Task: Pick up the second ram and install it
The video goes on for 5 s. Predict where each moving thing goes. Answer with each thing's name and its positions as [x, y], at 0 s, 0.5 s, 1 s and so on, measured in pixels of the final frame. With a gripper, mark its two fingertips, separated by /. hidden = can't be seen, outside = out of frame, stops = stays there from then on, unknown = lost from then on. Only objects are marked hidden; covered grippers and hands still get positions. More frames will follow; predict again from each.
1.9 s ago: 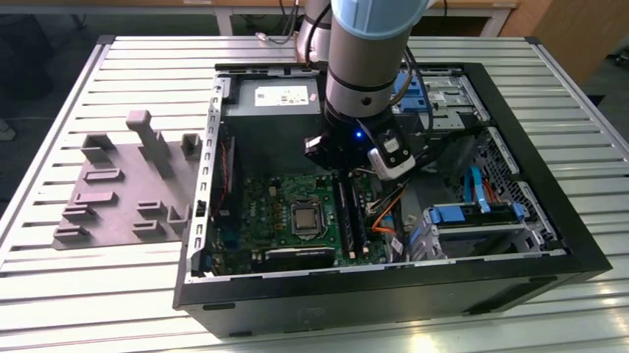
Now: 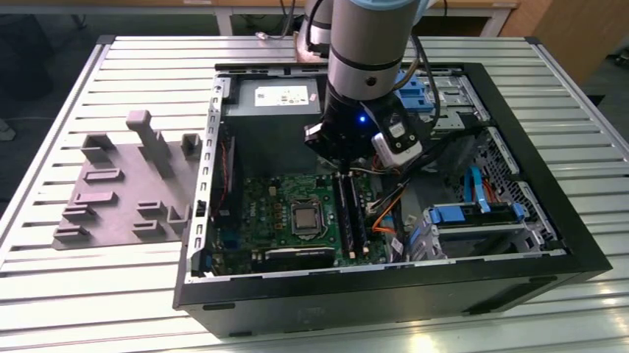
gripper: [345, 171]/[344, 171] [345, 172]/[345, 172] [345, 175]/[345, 175] [346, 178]/[345, 178] [346, 181]/[346, 181] [347, 185]/[347, 185] [348, 189]/[348, 189] [349, 196]/[349, 196] [350, 204]/[350, 204] [352, 211]/[351, 211] [353, 216]/[352, 216]

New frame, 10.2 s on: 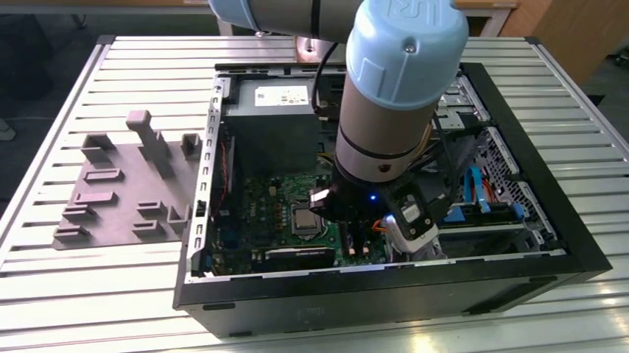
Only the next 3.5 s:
gripper: [351, 229]/[351, 229] [351, 229]/[351, 229] [351, 229]/[351, 229] [352, 228]/[351, 228] [353, 223]/[353, 223] [355, 217]/[355, 217] [355, 215]/[355, 215] [354, 209]/[354, 209]

